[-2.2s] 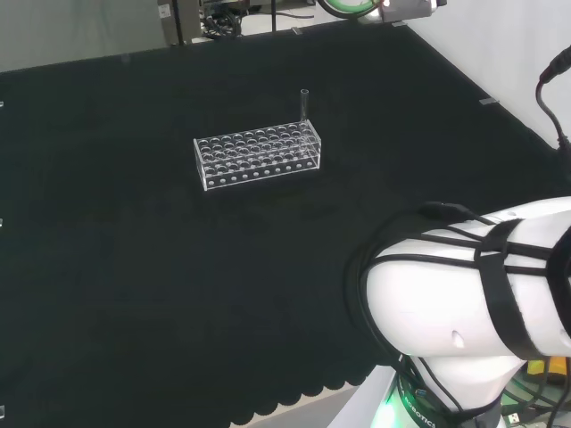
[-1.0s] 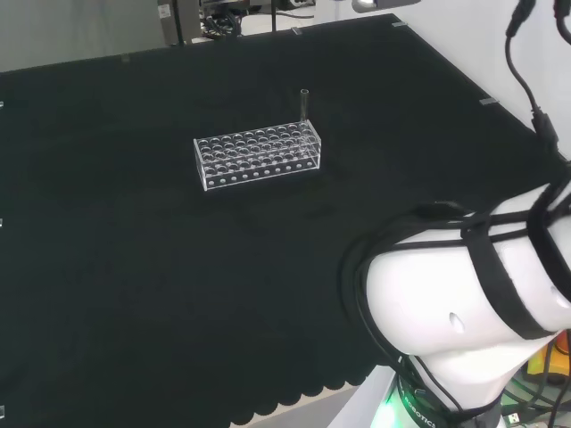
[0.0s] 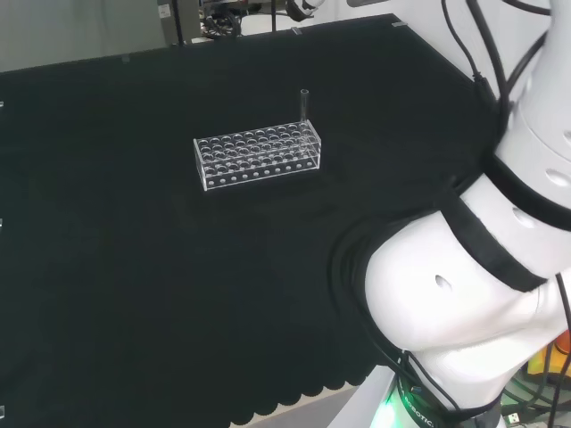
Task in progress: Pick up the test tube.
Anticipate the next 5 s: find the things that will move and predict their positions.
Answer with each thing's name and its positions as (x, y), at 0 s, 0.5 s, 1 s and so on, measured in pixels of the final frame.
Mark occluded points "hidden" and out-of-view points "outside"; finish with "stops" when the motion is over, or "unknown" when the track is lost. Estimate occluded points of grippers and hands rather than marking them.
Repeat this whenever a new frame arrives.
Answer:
robot's hand: outside outside (313, 29) (310, 45) (309, 61) (297, 69) (297, 86) (300, 88) (307, 97) (301, 99) (295, 101)

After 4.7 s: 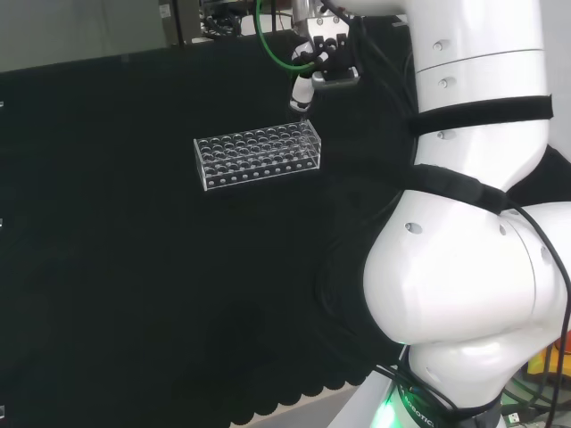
clear glass test tube: (304, 121) (304, 121) (304, 121) (304, 121) (304, 121) (303, 121) (303, 121) (303, 121) (302, 121) (300, 115) (299, 102)
robot's hand: (298, 104) (294, 101) (298, 103) (301, 99) (298, 86) (305, 90) (303, 96) (301, 101) (300, 100) (303, 107) (300, 84)

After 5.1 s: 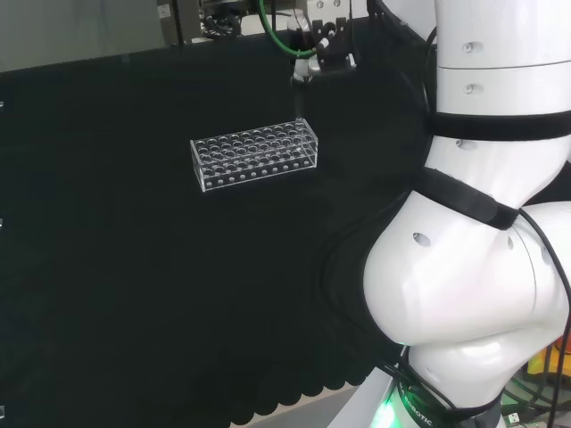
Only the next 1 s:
clear glass test tube: (299, 99) (301, 78) (302, 54)
robot's hand: (300, 79) (301, 59) (304, 33)

